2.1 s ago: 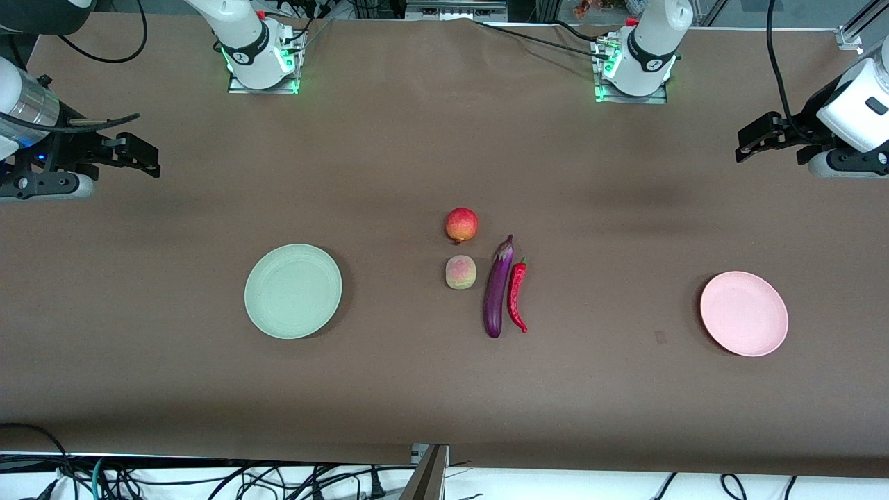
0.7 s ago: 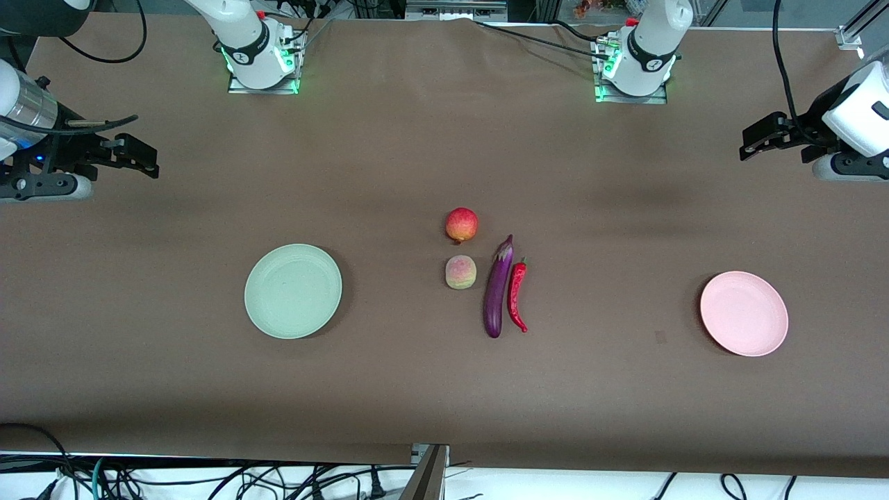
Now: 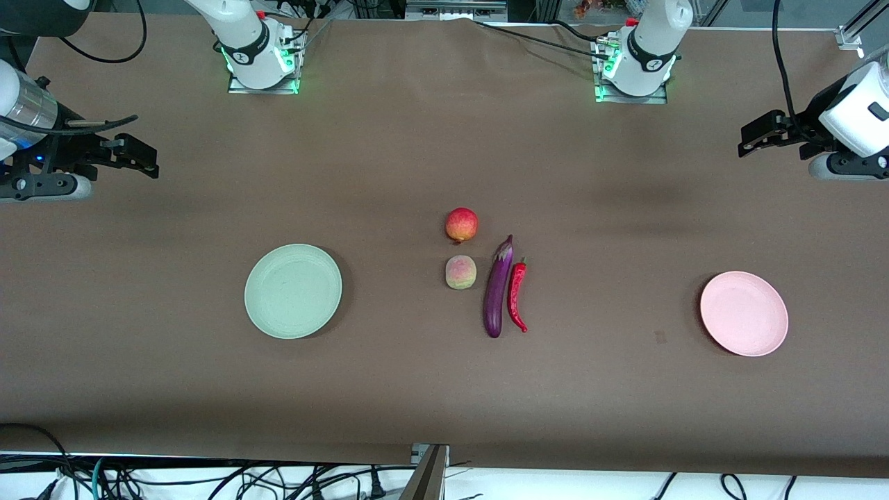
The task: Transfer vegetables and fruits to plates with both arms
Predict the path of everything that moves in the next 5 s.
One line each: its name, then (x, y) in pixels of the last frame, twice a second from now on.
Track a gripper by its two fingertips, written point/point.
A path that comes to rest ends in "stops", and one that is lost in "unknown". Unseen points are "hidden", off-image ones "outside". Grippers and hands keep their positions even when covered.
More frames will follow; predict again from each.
robot's left gripper: (741, 151)/(797, 153) (743, 152)/(799, 153) (743, 152)/(800, 153) (742, 153)/(798, 154) (738, 153)/(793, 155) (737, 155)/(792, 156) (737, 155)/(792, 156) (709, 181)/(758, 181) (606, 244)/(648, 239) (543, 273)/(579, 262) (518, 309)/(549, 293)
robot's right gripper: (99, 176)/(155, 174) (99, 176)/(155, 174) (100, 177)/(156, 175) (103, 180)/(158, 178) (103, 180)/(158, 178) (104, 181)/(159, 178) (110, 186)/(164, 183) (117, 190)/(170, 187) (137, 200)/(188, 196) (194, 218)/(243, 218) (266, 232)/(312, 234)

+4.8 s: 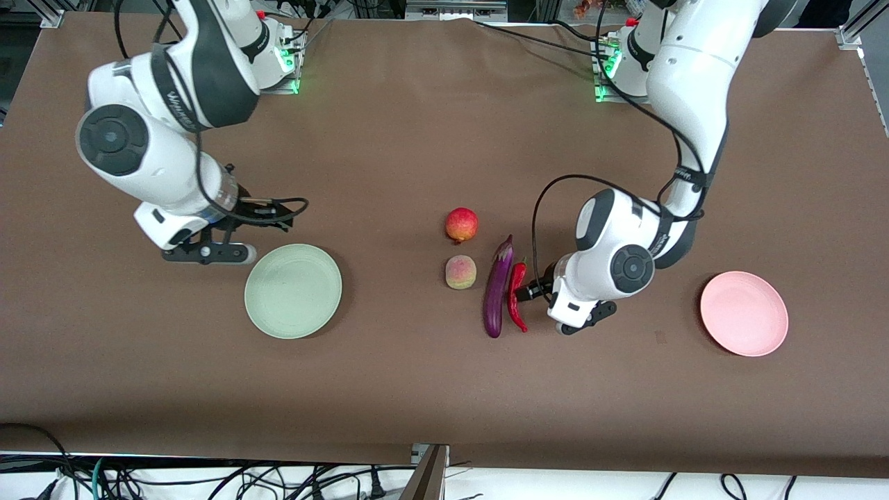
red pomegranate: (461, 225) (461, 225) (461, 225) (461, 225) (461, 225) (461, 225) (461, 225) (461, 225) (461, 225) (421, 241) (368, 262)
red chili pepper: (517, 294) (517, 294) (517, 294) (517, 294) (517, 294) (533, 298) (605, 301) (704, 295) (747, 294) (750, 298) (746, 302)
robot's left gripper: (519, 292)/(552, 277) (516, 323)/(546, 305) (503, 318)/(533, 302) (508, 317)/(530, 305) (509, 314)/(523, 306) (518, 315)/(524, 312) (586, 318)/(593, 317) (693, 307)/(700, 309) (743, 303)/(750, 305) (734, 311)/(740, 313) (728, 310)/(742, 315)
robot's right gripper: (236, 227)/(284, 228) (292, 238)/(335, 241) (346, 233)/(387, 238) (376, 231)/(416, 236) (425, 220)/(462, 227) (435, 220)/(471, 226) (439, 223)/(475, 227) (443, 225)/(478, 227) (444, 226)/(478, 228) (448, 228)/(477, 230) (405, 233)/(438, 236)

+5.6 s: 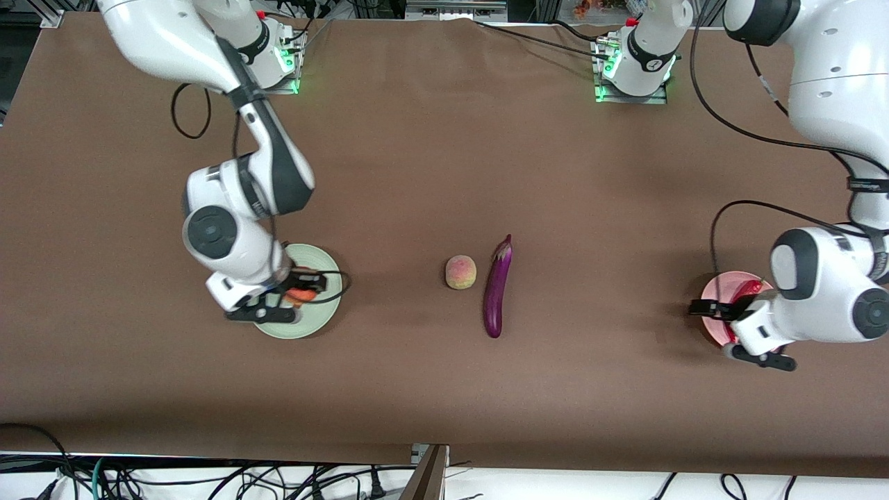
red pomegranate: (299, 289) (285, 290) (278, 291) stops
purple eggplant: (497, 287) (497, 287) (497, 287) (497, 287) (507, 287) (555, 289) (630, 292) (706, 295) (740, 298) (741, 304) (735, 311)
robot's left gripper: (690, 311)/(726, 320) (562, 298)/(597, 294) (491, 290)/(526, 284) (478, 289)/(512, 283) (490, 295)/(511, 292) (540, 300)/(553, 298) (612, 303)/(615, 303) (694, 304)/(697, 305) (731, 298)/(734, 299) (721, 310)/(724, 311) (715, 309)/(732, 318)
robot's right gripper: (283, 288)/(317, 289) (259, 293)/(290, 295) (263, 293)/(294, 296) (259, 295)/(293, 298) (250, 295)/(290, 297) (326, 271)/(367, 275) (416, 256)/(454, 260) (433, 262)/(469, 263) (438, 266)/(474, 266) (441, 272)/(476, 271) (447, 275)/(475, 274)

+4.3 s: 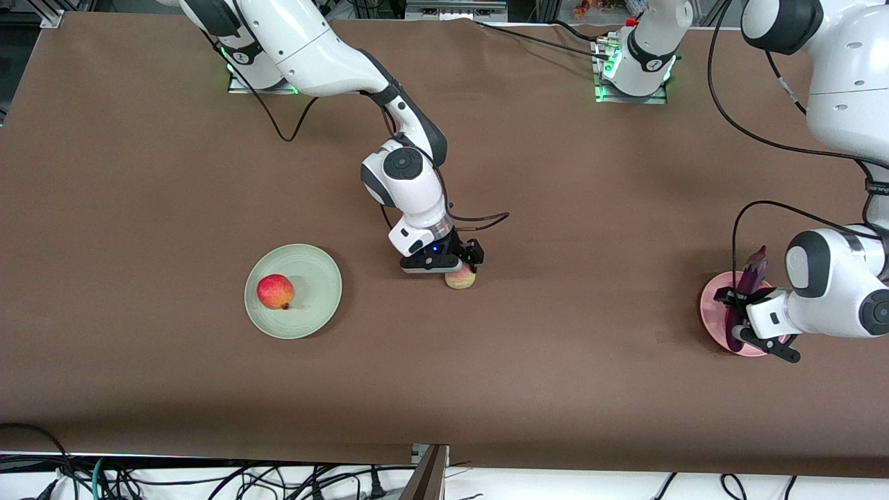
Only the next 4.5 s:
pink-green peach: (461, 272) (461, 272) (460, 275) hidden hidden hidden hidden (311, 278) stops
purple eggplant: (742, 300) (739, 308) (730, 314) stops
robot's left gripper: (725, 304)/(728, 305) (719, 312)/(726, 315) (712, 308)/(737, 320) (718, 310)/(745, 324) (722, 302)/(756, 319) (731, 279)/(768, 292) (750, 244)/(798, 253) (757, 202)/(812, 207) (747, 184)/(803, 185) (751, 178)/(806, 178)
robot's right gripper: (438, 271)/(473, 270) (444, 273)/(477, 271) (447, 276)/(475, 275) (401, 268)/(434, 268) (295, 288)/(328, 289) (300, 280)/(331, 281) (288, 287)/(326, 289) (241, 282)/(286, 279) (177, 241)/(228, 240) (127, 186)/(182, 187)

